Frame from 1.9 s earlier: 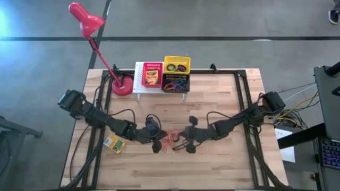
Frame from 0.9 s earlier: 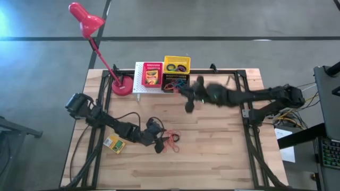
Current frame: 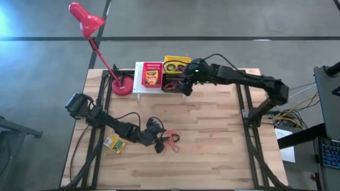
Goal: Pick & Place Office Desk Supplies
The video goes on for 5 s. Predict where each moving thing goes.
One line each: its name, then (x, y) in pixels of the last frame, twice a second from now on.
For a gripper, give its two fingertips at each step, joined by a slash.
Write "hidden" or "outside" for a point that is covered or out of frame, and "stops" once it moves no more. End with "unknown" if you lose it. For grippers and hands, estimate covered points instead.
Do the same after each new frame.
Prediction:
black hair tie: (175, 138) (175, 138) (175, 138) (175, 138) (175, 137) (175, 137) (175, 136) (178, 138) (190, 153) (176, 119) (173, 78)
robot's right gripper: (180, 82)/(183, 77) (192, 118)/(194, 113) (196, 141)/(196, 136) (181, 148)/(179, 143) (179, 145)/(177, 141) (178, 144)/(176, 140) (178, 143)/(176, 138) (179, 143)/(178, 141) (197, 158)/(197, 158) (175, 126)/(175, 125) (174, 71)/(174, 71)

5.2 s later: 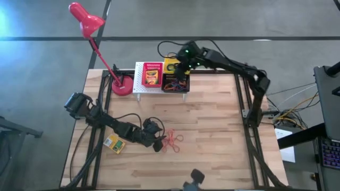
black hair tie: (175, 66) (179, 66) (182, 66) stops
orange rubber band: (166, 142) (166, 142) (166, 142) (166, 142) (166, 142) (165, 142) (165, 141) (164, 135) (167, 110) (169, 84) (171, 85)
robot's left gripper: (163, 130)/(166, 136) (163, 130)/(166, 136) (163, 130)/(166, 136) (163, 130)/(167, 136) (163, 133)/(165, 140) (156, 137)/(158, 141) (158, 140)/(158, 140) (162, 130)/(162, 130) (167, 104)/(167, 104) (167, 75)/(167, 75) (170, 82)/(170, 82)
robot's right gripper: (176, 69)/(176, 69) (181, 66)/(183, 65) (182, 78)/(185, 72) (192, 128)/(192, 123) (192, 142)/(192, 137) (184, 141)/(184, 138) (184, 141)/(184, 138) (184, 140)/(184, 138) (183, 137)/(183, 135) stops

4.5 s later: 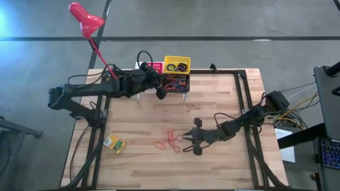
orange rubber band: (171, 140) (171, 140) (171, 140) (171, 140) (171, 140) hidden hidden hidden hidden (180, 134) (181, 114)
robot's left gripper: (167, 75)/(167, 75) (170, 82)/(170, 82) (172, 86)/(174, 89) (164, 84)/(168, 92) (162, 122)/(163, 130) (151, 137)/(153, 144) (149, 137)/(151, 143) stops
robot's right gripper: (183, 138)/(183, 135) (183, 137)/(183, 135) (183, 137)/(183, 135) (182, 137)/(183, 135) (179, 143)/(178, 138) (172, 149)/(172, 144) (169, 147)/(167, 143) (169, 148)/(169, 148) (176, 147)/(176, 147) (180, 135)/(180, 135) (184, 103)/(184, 103)

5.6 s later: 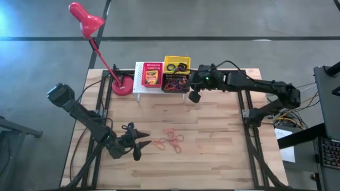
orange rubber band: (159, 145) (159, 145) (159, 145) (159, 145) (159, 145) (159, 145) (159, 144) (165, 119) (171, 94) (174, 84) (174, 83)
robot's left gripper: (150, 135)/(151, 141) (150, 135)/(151, 141) (150, 135)/(151, 141) (150, 133)/(152, 139) (154, 138)/(155, 144) (155, 139)/(155, 144) (155, 141)/(155, 142) (163, 126)/(163, 126) (170, 84)/(170, 84) (171, 86)/(171, 87) (168, 83)/(171, 88)
robot's right gripper: (186, 84)/(186, 84) (182, 83)/(182, 83) (179, 87)/(179, 86) (180, 91)/(182, 85) (191, 134)/(190, 128) (188, 147)/(187, 142) (183, 148)/(182, 143) stops

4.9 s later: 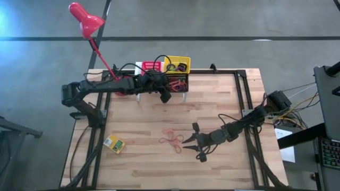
robot's left gripper: (168, 84)/(171, 88) (166, 82)/(171, 90) (163, 78)/(167, 87) (157, 121)/(159, 129) (151, 136)/(153, 144) (151, 136)/(153, 143) (151, 136)/(153, 143) (150, 137)/(152, 145) (150, 137)/(152, 145) (150, 138)/(152, 146) (123, 141)/(127, 147)
robot's right gripper: (182, 147)/(182, 144) (182, 147)/(182, 144) (182, 146)/(182, 144) (173, 118)/(173, 118) (171, 100)/(171, 100) (173, 90)/(173, 90) (171, 96)/(171, 96) (199, 67)/(199, 67) (194, 65)/(194, 65) (191, 66)/(191, 66) (194, 86)/(194, 86)

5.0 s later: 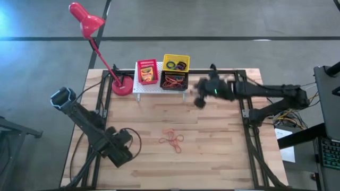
robot's left gripper: (123, 141)/(127, 147) (120, 147)/(125, 151) (116, 146)/(122, 149) (120, 147)/(120, 147) (121, 145)/(123, 147) (119, 145)/(123, 147) (123, 149)/(123, 149) (146, 157)/(146, 157) (151, 152)/(151, 153) (151, 150)/(151, 151) (144, 142)/(146, 147)
robot's right gripper: (194, 86)/(194, 86) (192, 111)/(192, 111) (192, 110)/(192, 110) (192, 110)/(192, 110) (192, 111)/(192, 111) (190, 113)/(190, 113) (189, 115)/(189, 115) (174, 144)/(174, 141) (162, 153)/(159, 147) (158, 152)/(156, 150) (157, 148)/(157, 147)

